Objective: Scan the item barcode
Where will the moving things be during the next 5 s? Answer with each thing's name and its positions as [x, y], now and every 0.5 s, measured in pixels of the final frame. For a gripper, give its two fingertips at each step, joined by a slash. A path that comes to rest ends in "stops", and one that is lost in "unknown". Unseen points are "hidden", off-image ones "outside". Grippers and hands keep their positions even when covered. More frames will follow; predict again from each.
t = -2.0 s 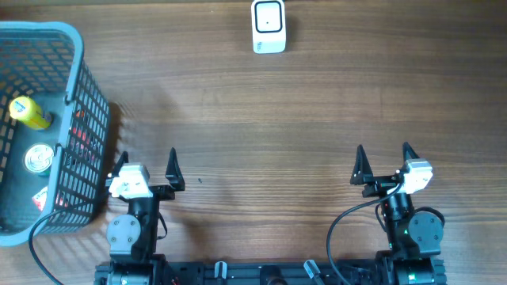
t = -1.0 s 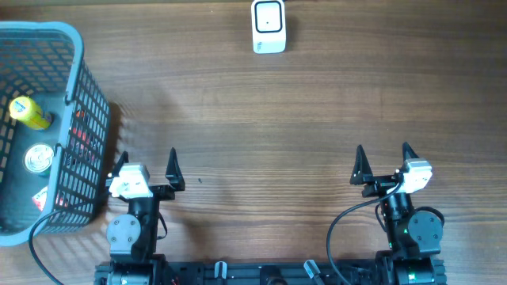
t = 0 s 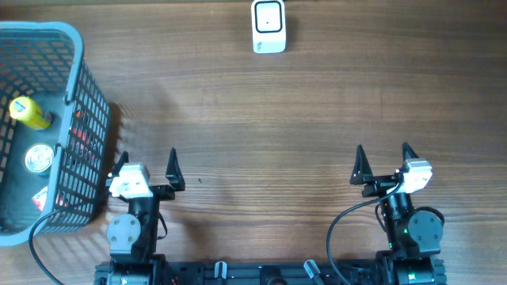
robot's left gripper: [128, 153]/[170, 149] [128, 153]/[170, 149] [128, 153]/[170, 149] [131, 152]/[172, 149] [122, 134]/[164, 129] [108, 85]/[156, 81] [3, 58]/[63, 36] outside [9, 125]/[36, 93] [23, 125]/[45, 99] [26, 119]/[40, 103]
robot's right gripper: [360, 146]/[402, 143] [360, 146]/[402, 143] [360, 146]/[402, 143] [360, 146]/[402, 143] [360, 146]/[402, 143] [357, 147]/[397, 144] [357, 147]/[397, 144] [354, 148]/[393, 146] [351, 150]/[389, 148] stops

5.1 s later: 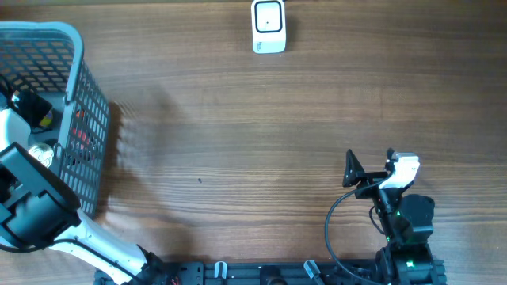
yellow bottle: [36, 111] [50, 103] [55, 100] [55, 100] [55, 100] [54, 97] [96, 71] [150, 38] [234, 78] [255, 107] [254, 107]
robot's left gripper: [26, 119]/[40, 103] [7, 88]/[25, 70] outside [37, 118]/[65, 90] [46, 103]/[59, 90] [48, 104]/[60, 92] outside [122, 25]/[138, 20] [240, 82]/[255, 80] [246, 101]/[260, 95] [233, 104]/[268, 92]

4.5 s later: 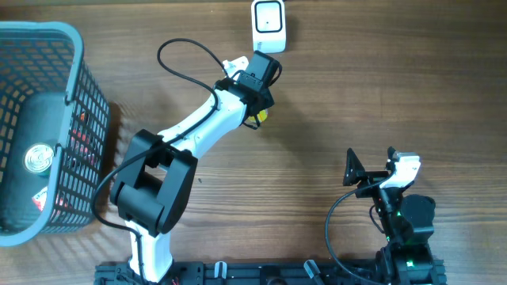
robot's left gripper: [246, 101]/[260, 95] [233, 104]/[268, 92] outside/[2, 10] outside [34, 169]/[50, 134] [33, 170]/[49, 135] [22, 172]/[37, 134] [32, 181]/[47, 145] [40, 183]/[53, 148] [41, 176]/[50, 151] [38, 176]/[46, 151]

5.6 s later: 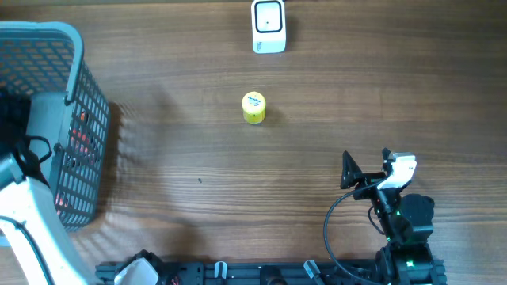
pull-tab tin can: hidden [85, 36] hidden hidden [222, 125] stops
robot's left gripper: outside/[5, 91] [50, 50]/[59, 29] [179, 70]/[201, 58] [196, 118]/[220, 110] [208, 130]/[242, 124] [150, 94]/[196, 82] outside [55, 128]/[83, 105] [63, 134]/[90, 116] [73, 138]/[93, 124] [77, 136]/[90, 128]

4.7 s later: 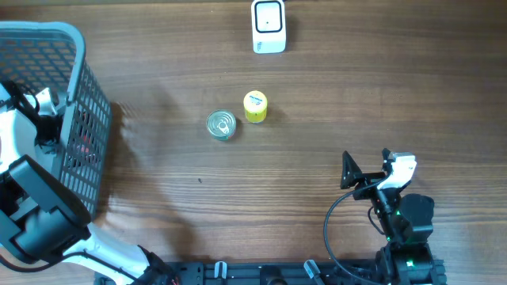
black and red packet: [83, 142] [86, 140] [86, 137] [77, 122] [67, 107] [75, 117] [79, 118] [80, 116] [78, 113] [74, 108] [70, 103]
robot's left gripper: [73, 137]/[92, 125] [80, 134]/[87, 129] [83, 128]/[84, 128] [61, 107]/[61, 107] [35, 110]/[66, 86] [63, 127]/[86, 107] [75, 122]/[82, 115] [63, 123]/[87, 101] [72, 111]/[92, 92] [76, 107]/[81, 101] [65, 93]/[65, 93]

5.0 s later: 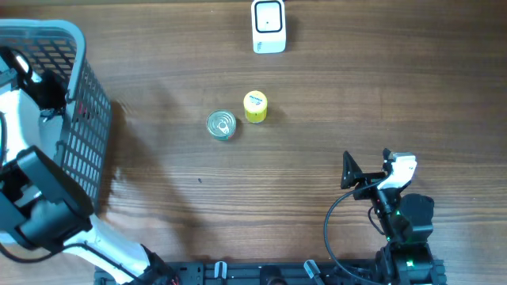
black and red packet: [70, 103] [45, 79] [38, 49] [183, 100] [270, 137] [272, 153] stops
robot's left gripper: [65, 93]/[65, 93] [32, 66]/[32, 66] [18, 30]/[18, 30] [216, 55]/[216, 55] [279, 127]/[280, 127] [252, 128]/[284, 143] [36, 63]/[96, 38] outside [24, 197]/[16, 156] [9, 198]/[28, 159] [39, 212]/[62, 176]

